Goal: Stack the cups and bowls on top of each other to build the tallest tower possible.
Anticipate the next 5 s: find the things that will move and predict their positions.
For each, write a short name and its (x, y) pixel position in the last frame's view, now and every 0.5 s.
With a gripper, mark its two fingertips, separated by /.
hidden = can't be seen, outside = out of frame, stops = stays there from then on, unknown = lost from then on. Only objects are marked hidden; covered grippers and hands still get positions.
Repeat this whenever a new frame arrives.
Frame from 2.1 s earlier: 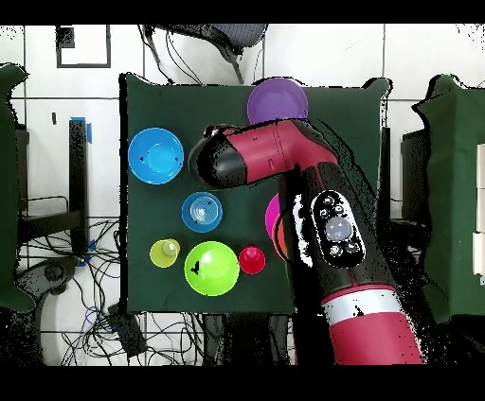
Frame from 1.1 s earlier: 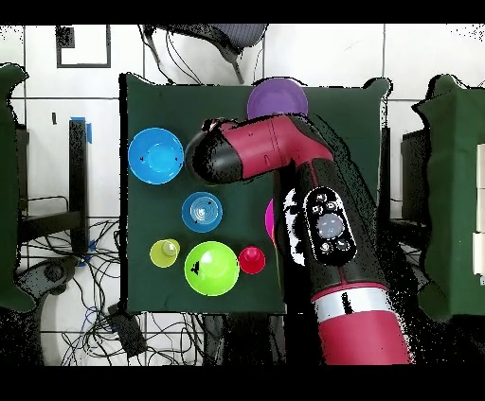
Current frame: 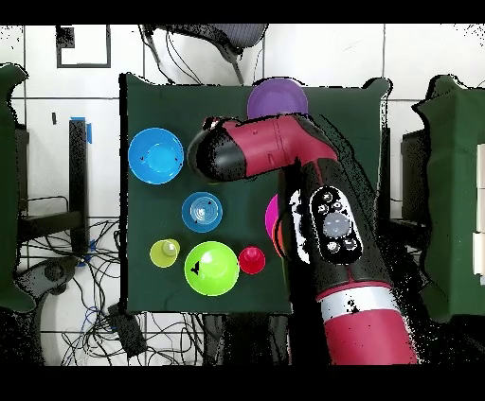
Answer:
gripper: (230, 122)/(246, 124) (234, 130)/(250, 133) (229, 182)/(244, 186) (219, 204)/(234, 205) (212, 181)/(227, 181) (213, 176)/(228, 177) (213, 184)/(227, 185) (210, 194)/(224, 195) (210, 196)/(224, 196) (209, 196)/(223, 197) (213, 200)/(227, 200)

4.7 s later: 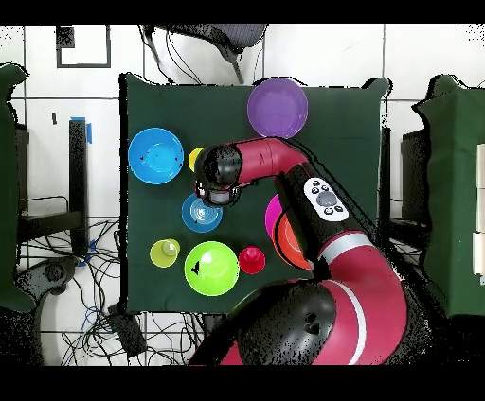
small translucent blue bowl: (202, 212) (202, 212) (202, 212) (202, 212) (203, 212) (204, 209) (210, 200) (219, 194) (222, 189) (242, 191) (300, 211)
gripper: (210, 197)/(224, 197) (214, 203)/(228, 202) (216, 209)/(230, 208) (216, 211)/(229, 210) (222, 210)/(222, 210) (221, 205)/(221, 205) (229, 202)/(229, 202) (243, 195)/(243, 195) (245, 193)/(245, 193) (269, 194)/(269, 194) (336, 211)/(336, 211)

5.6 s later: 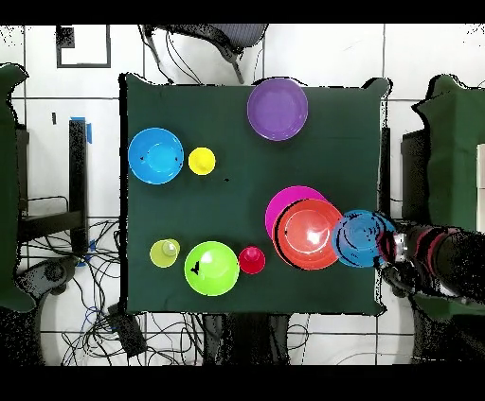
small translucent blue bowl: (361, 238) (357, 235) (354, 226) (352, 224) (349, 225) (345, 226) (336, 225) (330, 225) (326, 230) (319, 237) (317, 239)
gripper: (391, 236)/(391, 236) (380, 228)/(380, 228) (377, 218)/(377, 218) (373, 218)/(373, 218) (371, 219)/(371, 219) (363, 219)/(363, 219) (353, 217)/(353, 217) (349, 217)/(349, 217) (345, 223)/(345, 223) (336, 231)/(336, 231) (335, 233)/(335, 233)

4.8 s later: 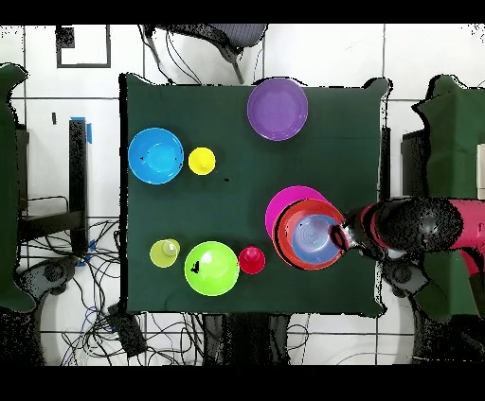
orange bowl: (308, 235) (308, 235) (308, 235) (308, 235) (308, 235) (308, 235) (308, 235) (308, 235) (308, 235) (308, 235) (318, 241)
gripper: (335, 232)/(335, 232) (336, 233)/(336, 233) (337, 234)/(337, 234) (338, 235)/(338, 235) (339, 236)/(339, 236) (336, 237)/(336, 237) (330, 237)/(330, 237) (330, 237)/(330, 237) (331, 237)/(331, 237) (331, 238)/(331, 238) (327, 241)/(336, 236)

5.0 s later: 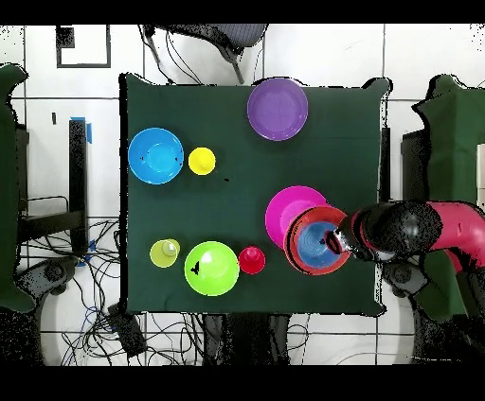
small translucent blue bowl: (321, 245) (327, 254) (339, 272) (347, 270) stops
orange bowl: (318, 241) (323, 251) (335, 258) (343, 254) stops
light blue cup: hidden (286, 222) (286, 208) (244, 169) (226, 166) stops

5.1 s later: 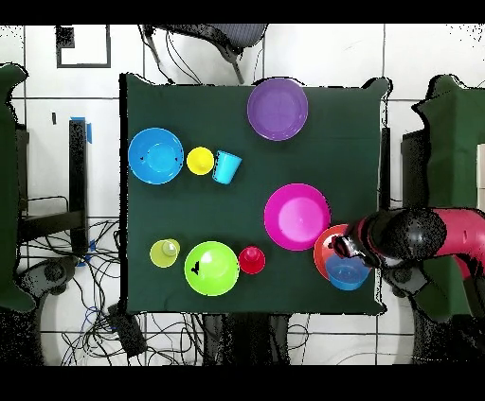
gripper: (334, 245)/(348, 239) (343, 246)/(356, 239) (333, 252)/(345, 245) (325, 251)/(337, 244) (330, 253)/(343, 246) (326, 256)/(338, 249) (327, 258)/(339, 251) (330, 271)/(342, 264) (323, 272)/(335, 264) (322, 272)/(333, 264) (326, 277)/(337, 269)

